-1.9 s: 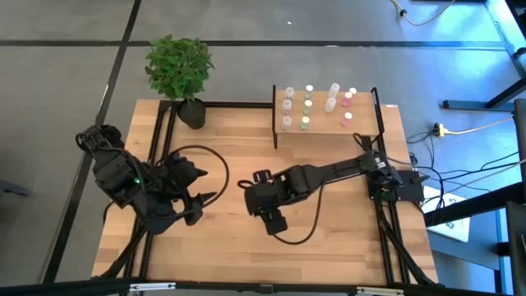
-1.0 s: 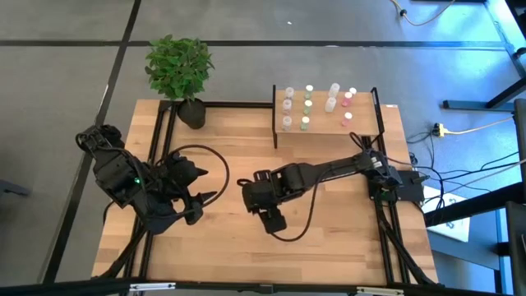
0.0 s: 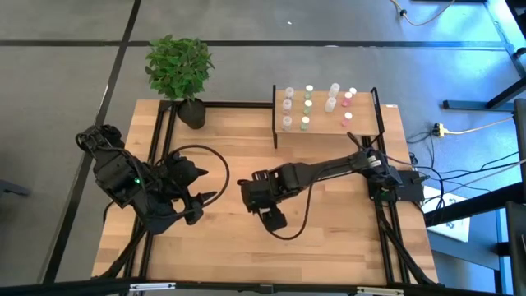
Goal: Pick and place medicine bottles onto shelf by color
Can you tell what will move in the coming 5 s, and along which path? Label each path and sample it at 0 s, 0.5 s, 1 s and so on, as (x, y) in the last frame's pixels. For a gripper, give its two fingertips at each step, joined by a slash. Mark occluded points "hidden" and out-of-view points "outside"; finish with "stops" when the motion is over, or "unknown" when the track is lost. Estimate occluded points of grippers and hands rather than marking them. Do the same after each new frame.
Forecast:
robot's right gripper: (263, 214)/(258, 198) (267, 214)/(260, 199) (267, 208)/(262, 194) (265, 206)/(261, 192) (265, 207)/(261, 193) (264, 207)/(260, 193) (263, 208)/(262, 196) (263, 206)/(262, 198) (264, 209)/(264, 202) (271, 205)/(273, 196) (302, 165)/(308, 158)

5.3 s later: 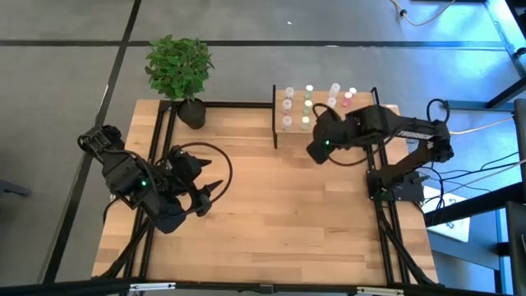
robot's left gripper: (212, 163)/(222, 181) (214, 164)/(224, 182) (214, 164)/(224, 182) (214, 165)/(224, 183) (214, 165)/(224, 183) (214, 165)/(224, 183) (214, 165)/(224, 183) (214, 165)/(224, 183) (213, 172)/(222, 190) (215, 173)/(219, 183) (191, 162)/(191, 162)
robot's right gripper: (319, 142)/(326, 136) (326, 133)/(333, 127) (322, 128)/(329, 123) (322, 128)/(329, 124) (321, 126)/(328, 122) (321, 127)/(329, 122) (321, 126)/(330, 120) (321, 123)/(331, 117) (312, 118)/(320, 112) (311, 146)/(311, 145) (339, 157)/(339, 157)

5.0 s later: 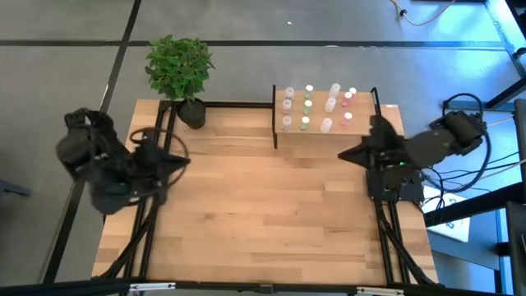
robot's left gripper: (193, 162)/(193, 162) (187, 178)/(187, 178) (197, 181)/(197, 181) (193, 172)/(193, 172) (186, 170)/(186, 170) (189, 173)/(189, 173) (199, 182)/(199, 182) (202, 179)/(202, 179) stops
robot's right gripper: (337, 157)/(337, 157) (353, 168)/(353, 168) (365, 193)/(365, 193) (380, 180)/(380, 180) (383, 174)/(383, 174) (384, 174)/(384, 173) (363, 186)/(363, 186) (351, 195)/(350, 195) (348, 199)/(347, 197) stops

